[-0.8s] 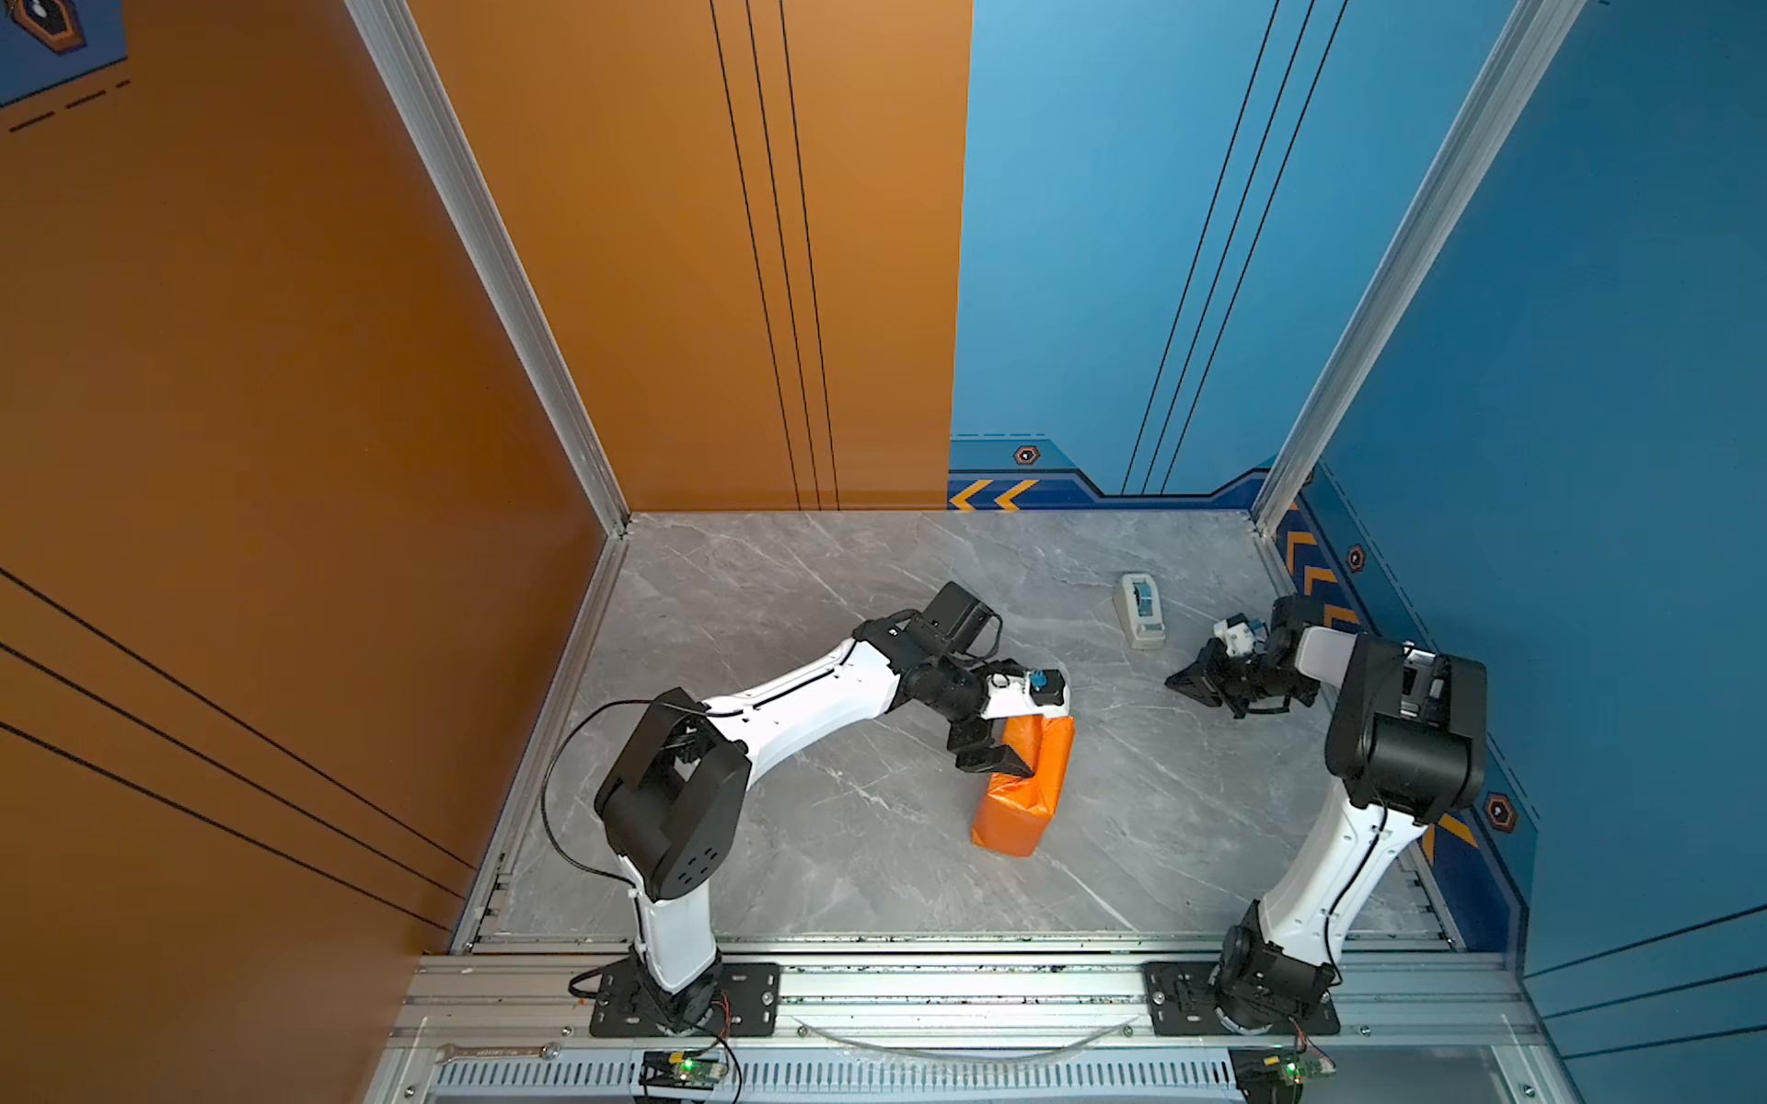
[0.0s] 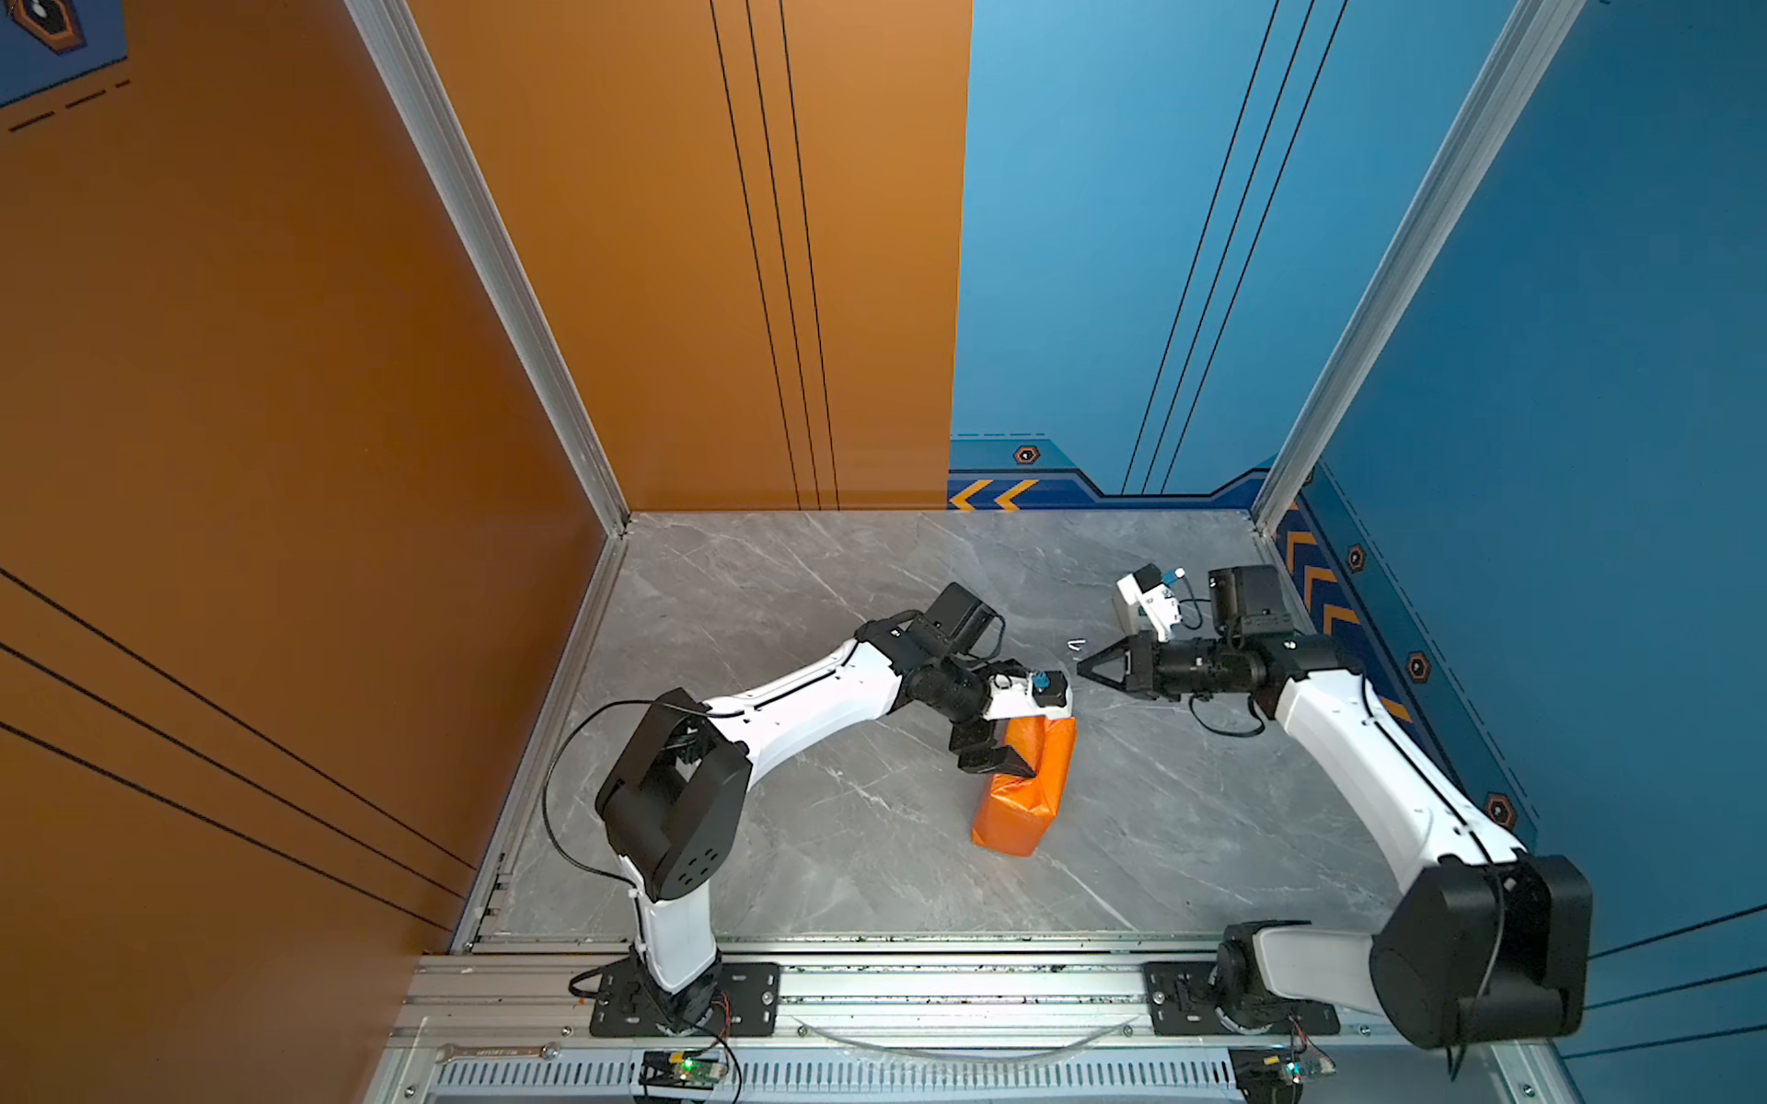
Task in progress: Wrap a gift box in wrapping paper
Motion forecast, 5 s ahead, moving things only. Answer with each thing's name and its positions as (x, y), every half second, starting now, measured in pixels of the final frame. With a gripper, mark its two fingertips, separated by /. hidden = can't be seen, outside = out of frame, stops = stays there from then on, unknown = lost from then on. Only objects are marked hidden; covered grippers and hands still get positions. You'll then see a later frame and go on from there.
robot's right gripper: (1081, 668)/(1082, 668) (1069, 722)/(1070, 723) (1057, 730)/(1058, 731) (1045, 741)/(1046, 742) (1048, 754)/(1050, 755) (1040, 746)/(1073, 752) (1059, 720)/(1081, 728) (1050, 735)/(1051, 736) (1040, 758)/(1040, 758) stops

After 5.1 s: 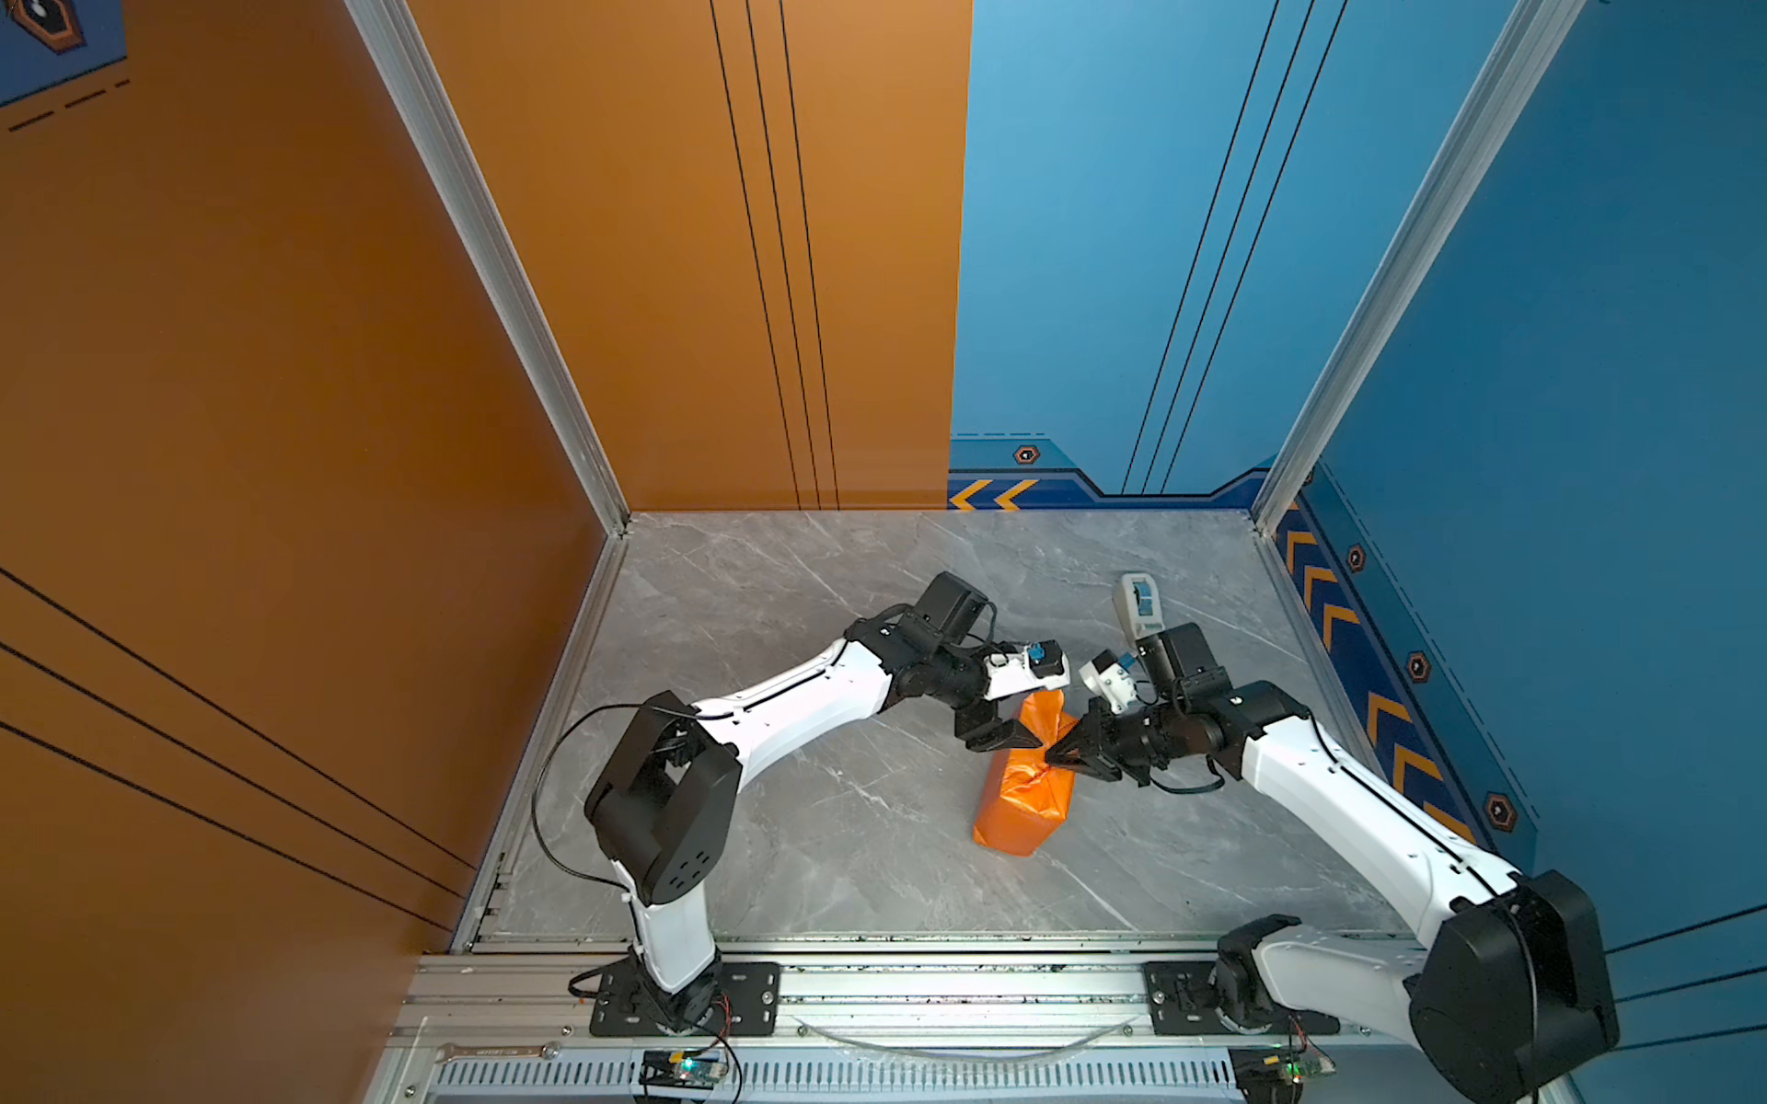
orange wrapped gift box: (1024, 778) (1024, 778) (1024, 778) (1024, 778) (1027, 776) (1027, 776) (1027, 778) (1029, 778) (1026, 774) (1015, 761) (1003, 747)
robot's left gripper: (1035, 692)/(1038, 743) (1039, 696)/(1041, 716) (1044, 729)/(1044, 732) (1050, 726)/(1050, 729) (1056, 721)/(1056, 721) (1055, 717)/(1056, 717) (1055, 717)/(1055, 717) (1059, 723)/(1059, 723) (1051, 702)/(1056, 733) (983, 668)/(1012, 709) (1006, 702)/(1032, 735)
robot's right gripper: (1048, 759)/(1049, 760) (1049, 759)/(1050, 760) (1050, 759)/(1050, 760) (1050, 759)/(1050, 760) (1052, 753)/(1063, 761) (1080, 741)/(1085, 744) (1044, 740)/(1045, 741) (1066, 782)/(1066, 783) (1092, 771)/(1109, 784) (1064, 775)/(1083, 787) (1024, 771)/(1039, 778)

